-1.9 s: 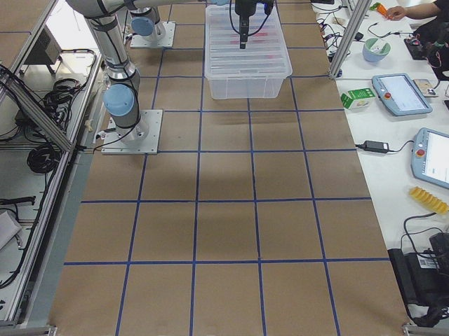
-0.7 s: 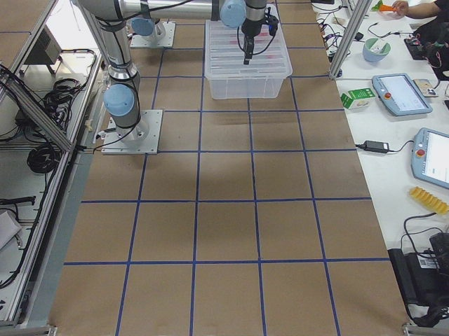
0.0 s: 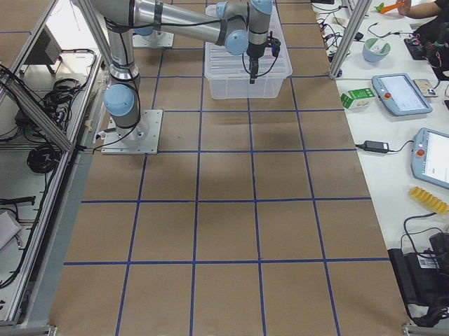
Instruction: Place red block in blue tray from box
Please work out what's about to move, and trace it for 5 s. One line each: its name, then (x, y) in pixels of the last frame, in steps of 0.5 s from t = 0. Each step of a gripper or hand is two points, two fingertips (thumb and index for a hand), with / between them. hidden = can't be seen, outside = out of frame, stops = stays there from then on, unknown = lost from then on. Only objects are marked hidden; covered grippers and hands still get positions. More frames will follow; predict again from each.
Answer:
clear plastic box lid: (246, 41) (246, 44) (247, 51) (248, 57) (249, 63) stops
black robot gripper: (252, 84)/(252, 81) (253, 93)/(253, 89) (254, 102)/(254, 98) (255, 111)/(256, 107) (255, 117)/(256, 113) (255, 120)/(255, 116) (256, 112)/(257, 108) (256, 92)/(257, 88) (251, 68)/(252, 65) (249, 56)/(249, 52) (250, 55)/(250, 51)
human hand: (398, 3)/(398, 8) (396, 4)/(396, 9) (394, 5)/(394, 10) (392, 6)/(392, 10) (391, 6)/(391, 11) (391, 7)/(390, 12) stops

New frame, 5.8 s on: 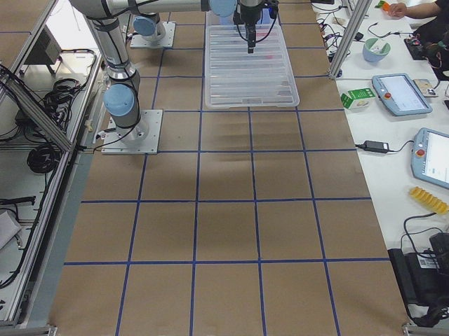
clear plastic box lid: (249, 65) (249, 65) (249, 65) (249, 65) (249, 65) (249, 65) (249, 65) (249, 64) (248, 60) (248, 55) (247, 46)
black robot gripper: (250, 53)/(250, 50) (251, 53)/(251, 50) (251, 54)/(251, 50) (252, 61)/(252, 58) (254, 76)/(255, 72) (256, 90)/(257, 86) (253, 110)/(254, 106) (250, 129)/(250, 124) (250, 122)/(250, 118) (250, 115)/(250, 111) (251, 101)/(251, 97)

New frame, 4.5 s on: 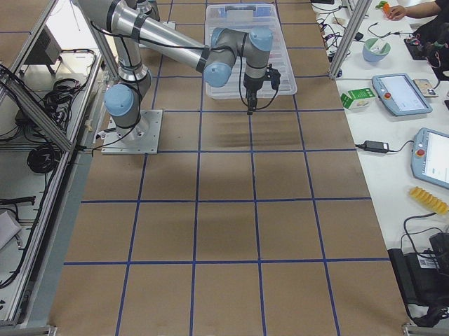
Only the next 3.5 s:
clear plastic box lid: (248, 55) (247, 46) (246, 43) stops
black robot gripper: (250, 115)/(250, 111) (251, 100)/(251, 96) (254, 89)/(255, 85) (258, 77)/(259, 74) (255, 61)/(255, 58) (253, 50)/(253, 47) stops

